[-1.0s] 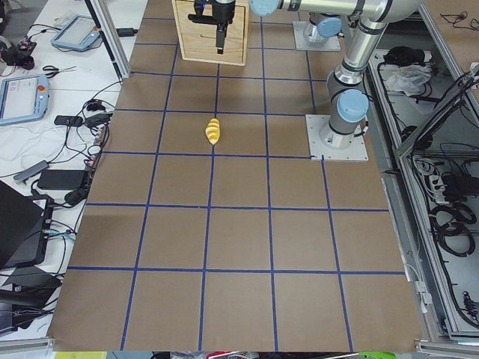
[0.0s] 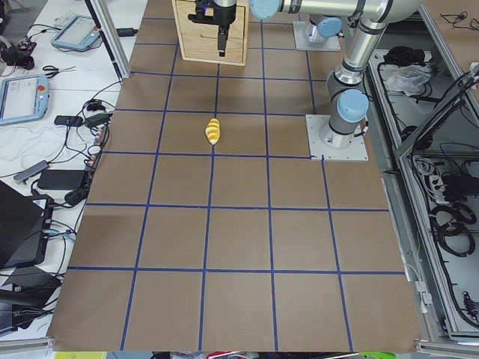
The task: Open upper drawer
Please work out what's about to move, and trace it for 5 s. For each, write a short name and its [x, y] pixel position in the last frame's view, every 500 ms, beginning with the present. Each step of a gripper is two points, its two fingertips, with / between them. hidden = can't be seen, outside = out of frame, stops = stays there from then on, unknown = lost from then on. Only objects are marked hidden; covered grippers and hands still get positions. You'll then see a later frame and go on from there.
black robot gripper: [222, 56]/[222, 51] [223, 58]/[223, 53] [220, 55]/[220, 50] [215, 51]/[215, 46] [214, 44]/[214, 40] [214, 38]/[214, 34] [214, 39]/[214, 35] [213, 41]/[213, 37] [210, 45]/[210, 41] [206, 49]/[206, 45] [202, 53]/[202, 49]

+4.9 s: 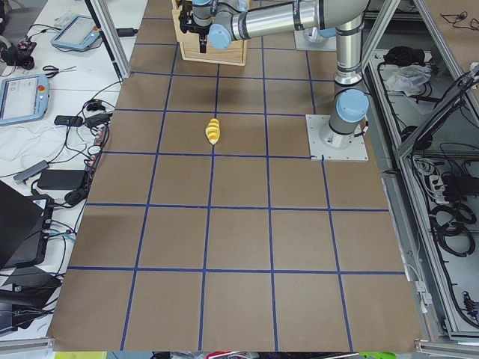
wooden drawer with black handle: [210, 16] [209, 21] [209, 24] [208, 27] [207, 30] stops
black robot gripper: [203, 52]/[203, 49] [200, 56]/[201, 52] [198, 60]/[199, 56] [197, 63]/[197, 60] [196, 67]/[196, 63] [199, 69]/[199, 65] [209, 66]/[209, 61] [216, 63]/[216, 58] [219, 60]/[219, 55] [223, 57]/[223, 52] [224, 57]/[224, 52]

